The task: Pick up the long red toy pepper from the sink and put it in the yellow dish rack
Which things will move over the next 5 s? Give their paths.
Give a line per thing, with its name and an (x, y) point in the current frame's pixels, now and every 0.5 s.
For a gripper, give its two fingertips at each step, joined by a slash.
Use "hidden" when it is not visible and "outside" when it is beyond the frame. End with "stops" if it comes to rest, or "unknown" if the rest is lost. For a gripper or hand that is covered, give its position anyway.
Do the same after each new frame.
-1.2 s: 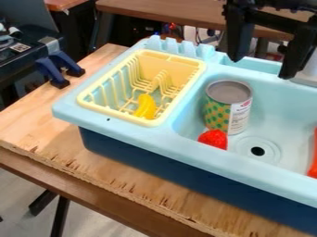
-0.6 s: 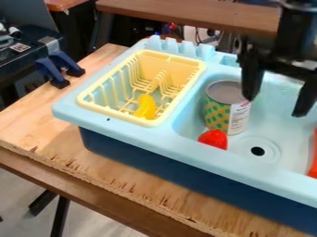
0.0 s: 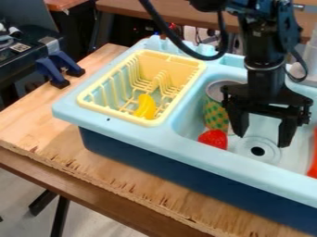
long red toy pepper: (315, 157) (315, 157) (315, 157) (315, 157) (312, 158) (307, 147) (305, 128) (302, 110) (252, 69) (196, 55) (164, 53)
black robot gripper: (240, 136)/(283, 146) (261, 137)/(302, 144) (280, 144)/(313, 148) (293, 152)/(315, 153) (298, 157)/(315, 158) (296, 146)/(315, 148) (292, 127)/(315, 130) (288, 108)/(315, 113) (240, 71)/(275, 78) (189, 55)/(220, 60) (159, 51)/(186, 55)

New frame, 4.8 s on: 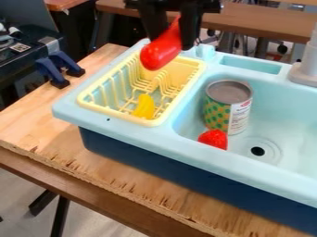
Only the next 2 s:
long red toy pepper: (163, 47) (165, 62) (166, 78) (164, 88) (162, 97)
black robot gripper: (158, 45)/(187, 49) (160, 61)/(185, 64) (162, 77)/(183, 80) (156, 81)/(182, 84) (150, 85)/(180, 87)

